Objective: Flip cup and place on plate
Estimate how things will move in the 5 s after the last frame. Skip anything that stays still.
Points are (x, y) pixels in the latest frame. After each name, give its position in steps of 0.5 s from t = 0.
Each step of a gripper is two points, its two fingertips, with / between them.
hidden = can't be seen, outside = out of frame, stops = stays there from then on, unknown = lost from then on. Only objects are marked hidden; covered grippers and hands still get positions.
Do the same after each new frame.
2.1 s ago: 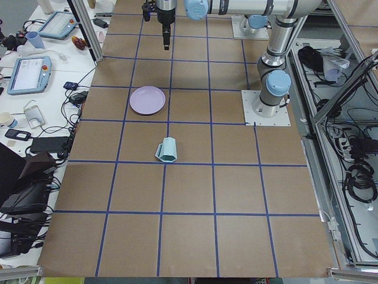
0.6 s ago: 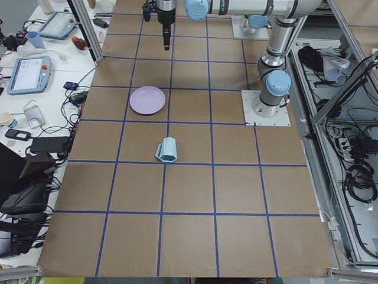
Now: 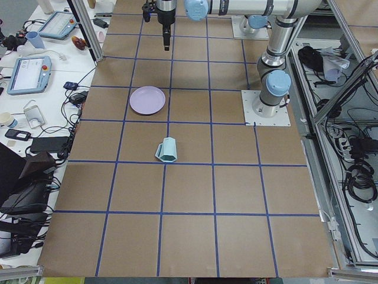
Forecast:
robot's left gripper: (167, 51)/(167, 39) (167, 51)/(167, 39) (167, 51)/(167, 39) (167, 51)/(167, 39) (167, 51)/(167, 39) (167, 51)/(166, 39) (165, 56)/(165, 43) (165, 59)/(165, 46) (165, 62)/(166, 48) (168, 68)/(168, 54) (171, 77)/(169, 62)

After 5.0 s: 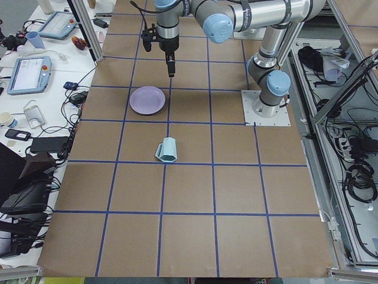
robot's left gripper: (171, 77)/(169, 62) (173, 84)/(171, 68) (177, 97)/(176, 80) (182, 114)/(180, 96) (182, 126)/(182, 107) (179, 136)/(179, 117) (176, 144)/(177, 124) (174, 153)/(176, 133) (173, 159)/(174, 139) (170, 167)/(172, 147) (170, 172)/(171, 152)

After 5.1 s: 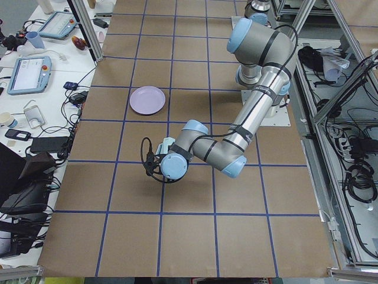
robot's left gripper: (170, 172)/(170, 153) (171, 173)/(171, 154) (169, 172)/(168, 153) (167, 169)/(166, 152) (167, 165)/(166, 149) (167, 163)/(165, 147) (167, 160)/(166, 146) (168, 158)/(166, 143) (168, 155)/(166, 140) (168, 153)/(166, 139) (167, 150)/(166, 140)

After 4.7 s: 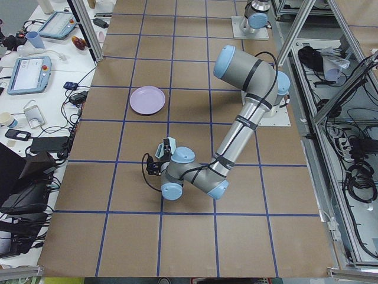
mint green faceted cup: (167, 150) (167, 150) (166, 150) (165, 149) (164, 149) (163, 147) (163, 145) (161, 140) (157, 128) (154, 114) (150, 101)
robot's left gripper: (168, 152)/(166, 139) (167, 148)/(166, 141) (167, 146)/(167, 143) (166, 145)/(166, 142) (165, 143)/(165, 141) (164, 141)/(164, 140) (164, 140)/(164, 138) (164, 133)/(164, 132) (160, 121)/(160, 119) (156, 106)/(156, 104) (152, 93)/(152, 92)

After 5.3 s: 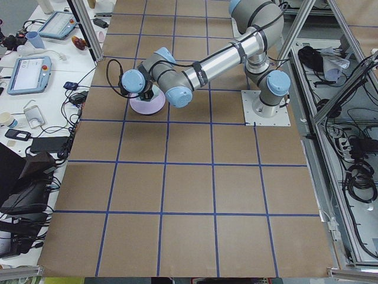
mint green faceted cup: (148, 94) (146, 91) (144, 89) (142, 89) (143, 92) (143, 94) stops
robot's left gripper: (150, 86)/(150, 85) (148, 81)/(148, 79) (146, 82)/(146, 80) (146, 85)/(147, 84) (147, 88)/(148, 87) (147, 92)/(148, 91) (148, 94)/(149, 93) (149, 93)/(149, 92) (149, 94)/(150, 93) (148, 95)/(151, 91) (147, 97)/(154, 87)

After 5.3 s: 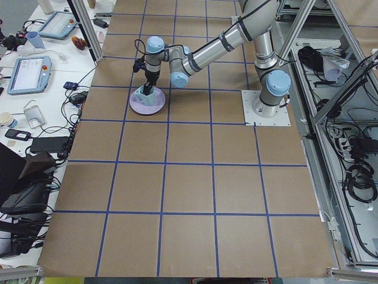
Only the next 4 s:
robot's left gripper: (148, 96)/(154, 86) (148, 90)/(154, 80) (148, 80)/(153, 69) (151, 71)/(155, 59) (160, 63)/(164, 51) (168, 57)/(171, 44) (169, 51)/(172, 38) (178, 52)/(180, 39) (180, 51)/(181, 39)

